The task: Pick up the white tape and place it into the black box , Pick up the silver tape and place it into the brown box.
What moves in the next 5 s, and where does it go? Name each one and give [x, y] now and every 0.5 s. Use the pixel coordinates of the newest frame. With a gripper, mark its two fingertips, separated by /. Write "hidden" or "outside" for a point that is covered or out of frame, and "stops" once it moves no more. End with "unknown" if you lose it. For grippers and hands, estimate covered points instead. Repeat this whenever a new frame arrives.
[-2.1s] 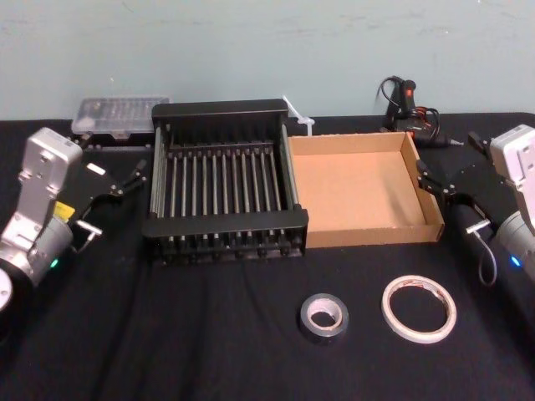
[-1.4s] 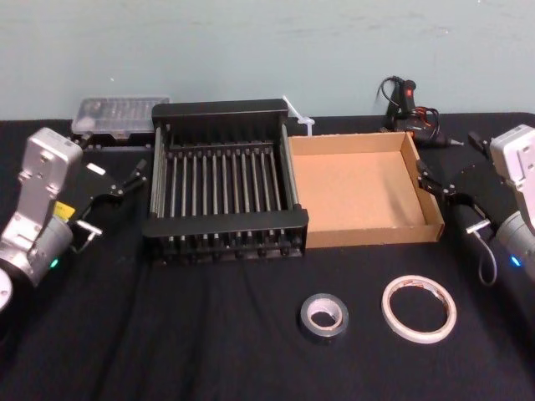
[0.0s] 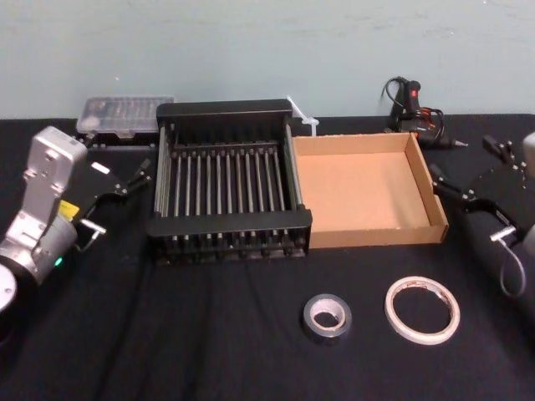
robot's right gripper: [437, 168]/[487, 143] [445, 202]/[491, 170] [436, 243]/[477, 212] [431, 271]/[468, 241] [420, 282]/[456, 253] [416, 292]/[452, 264] [417, 294]/[452, 267] [416, 296]/[451, 269] [415, 299]/[450, 272] [416, 299]/[450, 272] [419, 295]/[445, 275]

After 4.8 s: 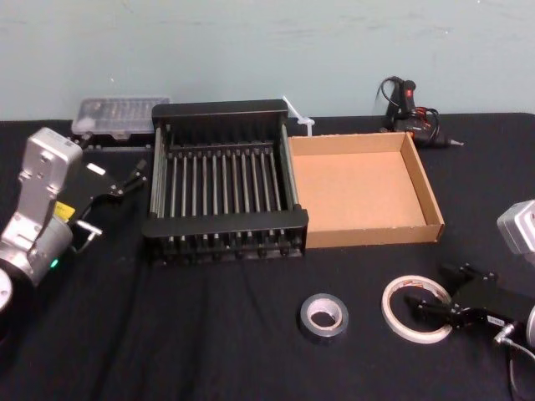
white tape roll: [418, 309] [417, 310] [416, 310] [414, 307] [412, 292] [410, 256] [392, 225] [366, 198] [328, 182] [290, 175] [270, 172]
robot's right gripper: [417, 297]/[448, 273] [424, 291]/[441, 278] [433, 287]/[437, 284] [433, 287]/[437, 284] [430, 270]/[434, 267] [428, 233]/[432, 230] [412, 202]/[416, 200] [380, 173]/[384, 169] [338, 154]/[342, 150] [300, 148]/[303, 144] [271, 142]/[274, 138]

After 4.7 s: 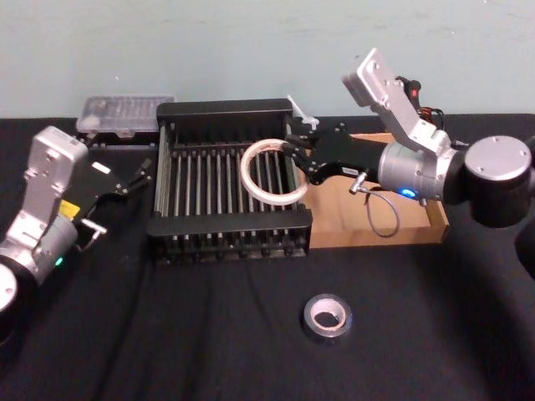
white tape roll: [275, 172] [267, 172] [258, 171] [255, 181] [255, 197] [255, 203] stops
robot's right gripper: [286, 145]/[289, 141] [266, 141]/[269, 137] [266, 140]/[269, 136] [259, 146]/[272, 130] [253, 154]/[278, 123] [265, 147]/[295, 112] [317, 170]/[348, 136] [345, 236]/[373, 198] [335, 288]/[359, 249] [328, 307]/[350, 268] [325, 312]/[348, 273]

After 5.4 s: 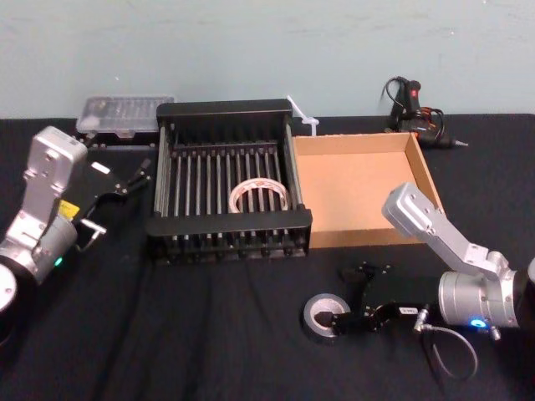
silver tape roll: [327, 318] [327, 318] [326, 317] [325, 314] [325, 313] [327, 311] [330, 312] [335, 301] [344, 268] [353, 236] [362, 204]
robot's right gripper: [323, 314]/[346, 276] [322, 315]/[345, 277] [323, 312]/[344, 279] [326, 307]/[341, 284] [327, 305]/[340, 285] [329, 304]/[339, 287] [334, 298]/[338, 290] [333, 296]/[337, 289] [346, 265]/[350, 259] [366, 212]/[372, 206] [378, 179]/[384, 174]

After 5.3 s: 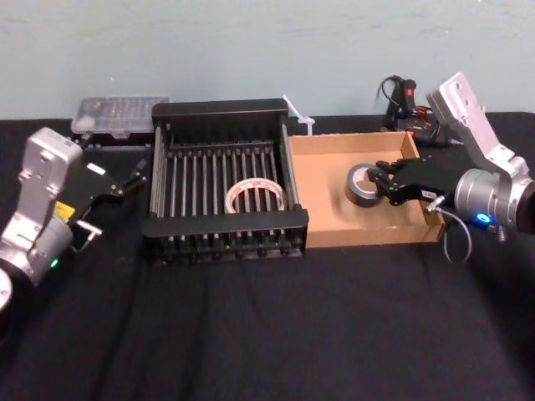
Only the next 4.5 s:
silver tape roll: [367, 185] [367, 185] [362, 196] [361, 200] stops
robot's right gripper: [377, 174]/[383, 169] [377, 173]/[383, 169] [372, 176]/[385, 166] [363, 182]/[392, 161] [361, 183]/[395, 160] [377, 168]/[417, 141] [412, 181]/[462, 158] [418, 184]/[469, 163] stops

